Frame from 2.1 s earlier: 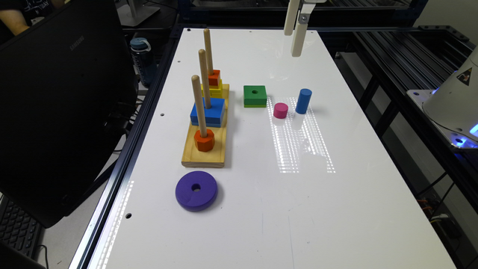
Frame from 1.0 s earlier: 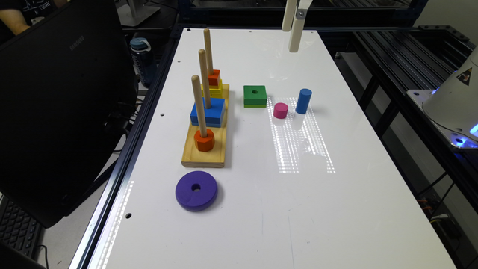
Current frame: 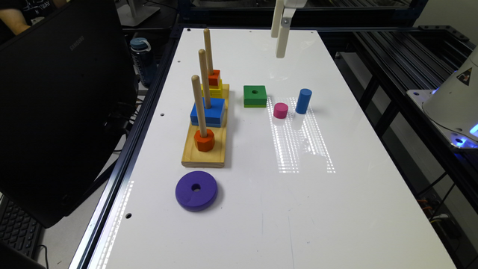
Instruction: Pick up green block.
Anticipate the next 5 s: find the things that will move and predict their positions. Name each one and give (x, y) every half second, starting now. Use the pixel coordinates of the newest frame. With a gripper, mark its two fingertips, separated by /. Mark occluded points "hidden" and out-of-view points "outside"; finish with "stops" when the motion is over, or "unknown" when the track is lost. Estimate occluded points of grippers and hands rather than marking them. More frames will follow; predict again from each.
gripper: (280, 57)/(274, 37) (277, 66)/(271, 46) (275, 70)/(269, 50) (273, 74)/(268, 54) (270, 81)/(265, 61) (267, 87)/(263, 66) (263, 87)/(259, 66) (260, 94)/(257, 73) (259, 97)/(255, 77) (258, 100)/(254, 80) (257, 104)/(253, 84)

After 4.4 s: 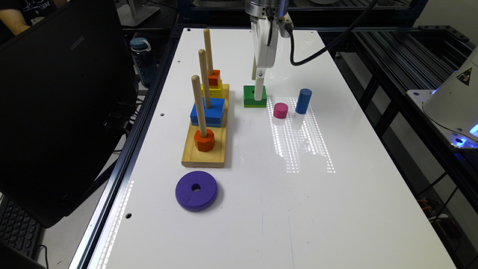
gripper: (258, 99)/(254, 79) (257, 104)/(253, 83) (256, 108)/(253, 87) (255, 111)/(252, 90) (251, 111)/(249, 90) (250, 110)/(248, 90) (250, 109)/(248, 92) (250, 109)/(248, 92) (250, 109)/(248, 92) (250, 109)/(248, 92) (249, 105)/(247, 87)

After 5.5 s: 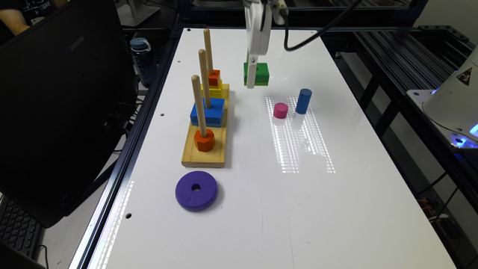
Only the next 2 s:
green square block: (256, 74) (259, 54) (260, 42) (263, 29) (264, 18)
gripper: (250, 87)/(248, 71) (253, 68)/(251, 52) (253, 56)/(251, 40) (255, 43)/(253, 27) (257, 33)/(255, 17)

